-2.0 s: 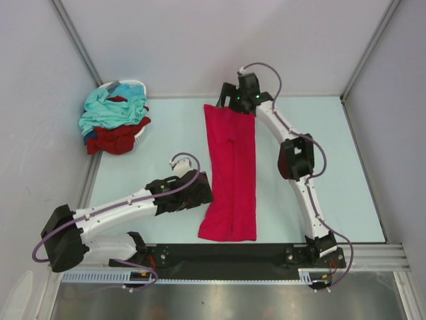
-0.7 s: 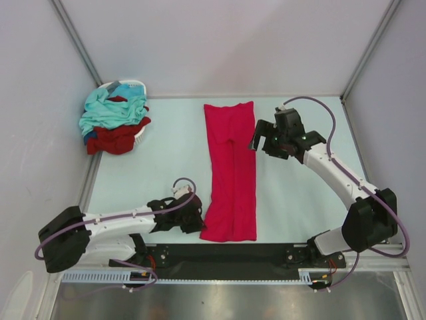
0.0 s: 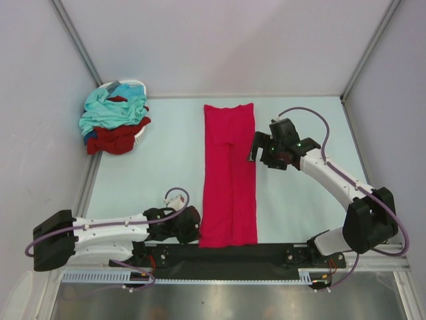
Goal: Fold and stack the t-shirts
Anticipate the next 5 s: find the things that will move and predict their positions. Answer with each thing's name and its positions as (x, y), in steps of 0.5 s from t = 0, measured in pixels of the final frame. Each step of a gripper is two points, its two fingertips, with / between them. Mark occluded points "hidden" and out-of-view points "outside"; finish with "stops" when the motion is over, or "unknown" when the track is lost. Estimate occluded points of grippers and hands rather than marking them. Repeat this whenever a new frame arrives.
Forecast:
crimson t-shirt: (230, 176) (230, 176) (230, 176) (230, 176) (230, 176) (230, 176) (230, 176) (230, 176) (230, 176) (230, 173) (230, 158)
robot's left gripper: (199, 236)/(200, 236) (192, 196)/(212, 189) (192, 212)/(209, 208) (192, 236)/(205, 231) (194, 241)/(205, 237) (194, 240)/(205, 237) (194, 239)/(204, 236) (196, 239)/(204, 236) (201, 239)/(202, 239) (206, 227)/(206, 227) (210, 180)/(210, 180)
robot's right gripper: (247, 160)/(268, 165) (250, 169)/(270, 175) (254, 205)/(269, 210) (257, 243)/(269, 247) (253, 237)/(264, 241) (252, 234)/(263, 237) (255, 234)/(266, 238) (255, 237)/(263, 240) (256, 239)/(259, 240) (254, 228)/(254, 228) (252, 183)/(252, 183)

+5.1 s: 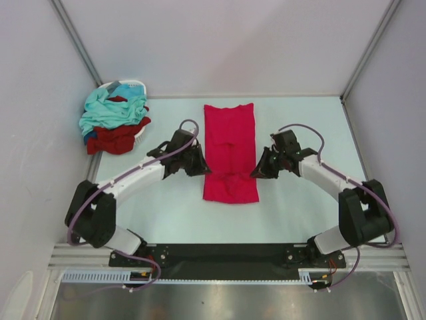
robot's left gripper: (210, 172)/(210, 172) (208, 155)/(208, 155) (207, 150)/(207, 150) (207, 148)/(207, 148) (198, 142)/(216, 138) (199, 138)/(216, 132) (207, 151)/(223, 143) (210, 153)/(226, 145) (212, 140)/(228, 131) (196, 133)/(213, 125) (197, 171)/(215, 166)
robot's right gripper: (252, 175)/(252, 175) (253, 158)/(253, 158) (252, 149)/(252, 149) (252, 149)/(252, 149) (246, 136)/(257, 141) (235, 137)/(248, 147) (230, 134)/(242, 144) (237, 132)/(249, 143) (237, 132)/(249, 143) (238, 133)/(251, 143) (249, 156)/(266, 163)

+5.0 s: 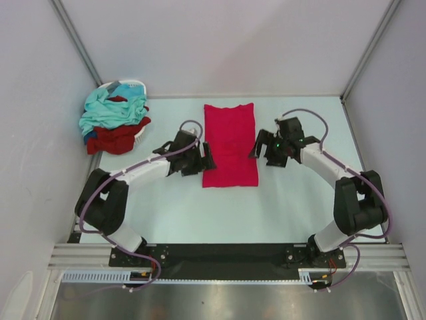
crimson t-shirt: (230, 147) (230, 147) (230, 149) (230, 156) (232, 176) (231, 161) (231, 158) (231, 156) (231, 154) stops
robot's left gripper: (197, 171)/(215, 166) (197, 185)/(209, 181) (203, 182)/(207, 181) (203, 196)/(203, 196) (199, 207)/(199, 207) (197, 165)/(197, 165) (201, 145)/(201, 145) (204, 141)/(204, 141) (206, 130)/(206, 130) (191, 119)/(210, 112) (205, 137)/(222, 129)
robot's right gripper: (249, 157)/(266, 163) (249, 181)/(263, 185) (251, 181)/(257, 183) (258, 196)/(258, 196) (263, 209)/(263, 209) (263, 171)/(263, 171) (261, 148)/(261, 148) (258, 145)/(258, 145) (258, 138)/(258, 138) (251, 117)/(268, 123) (239, 131)/(251, 143)

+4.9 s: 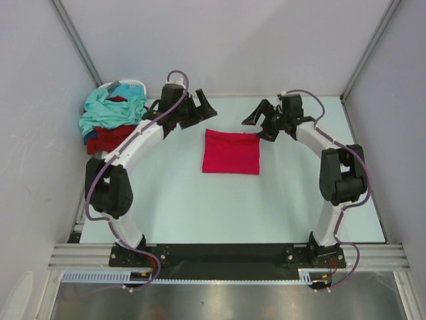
robot's left gripper: (199, 122)/(217, 114) (209, 139)/(225, 130) (210, 130)/(225, 120) (192, 109)/(210, 102) (173, 158)/(193, 152) (173, 165)/(192, 159) (172, 165)/(191, 159) (174, 168)/(191, 159) (178, 169)/(193, 160) stops
robot's right gripper: (243, 123)/(255, 135) (236, 123)/(248, 135) (242, 114)/(254, 127) (251, 112)/(269, 120) (255, 159)/(274, 165) (251, 146)/(270, 152) (250, 146)/(267, 152) (245, 144)/(263, 150) (246, 138)/(264, 144) (246, 140)/(262, 146) (246, 144)/(260, 149)

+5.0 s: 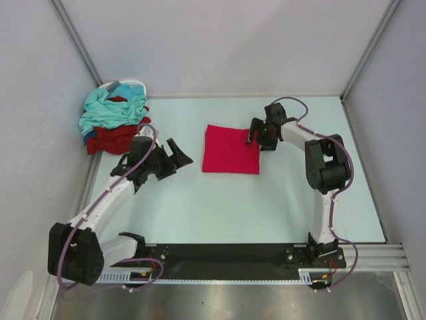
crimson t-shirt: (231, 151) (234, 149) (250, 142) (261, 133) (276, 125) (295, 116) (304, 113) stops
robot's left gripper: (175, 171)/(191, 161) (176, 171)/(192, 162) (174, 162)/(190, 155) (164, 141)/(183, 135) (156, 136)/(177, 130) (154, 133)/(175, 127) (155, 133)/(176, 128) (151, 131)/(172, 126) (163, 137)/(182, 132) (172, 137)/(191, 132) (172, 136)/(191, 131)
robot's right gripper: (246, 144)/(261, 149) (253, 147)/(253, 147) (273, 138)/(273, 138) (277, 131)/(277, 131) (302, 119)/(302, 119) (317, 117)/(317, 117) (321, 100)/(332, 106) (325, 80)/(344, 86) (280, 97)/(299, 101) (274, 107)/(293, 109) (294, 106)/(312, 113)

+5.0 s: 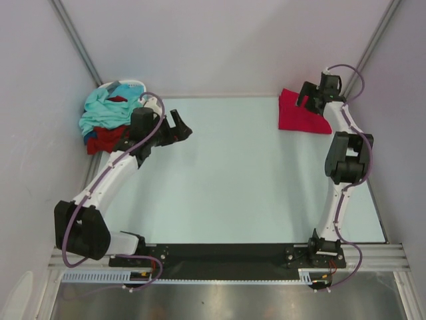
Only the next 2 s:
robot's left gripper: (172, 136)/(191, 131) (167, 136)/(187, 131) (156, 127)/(177, 123) (156, 133)/(177, 129) (156, 132)/(176, 127)
robot's right gripper: (296, 105)/(314, 112) (290, 106)/(308, 112) (298, 115)/(318, 124) (297, 127)/(316, 136) (296, 125)/(315, 134)

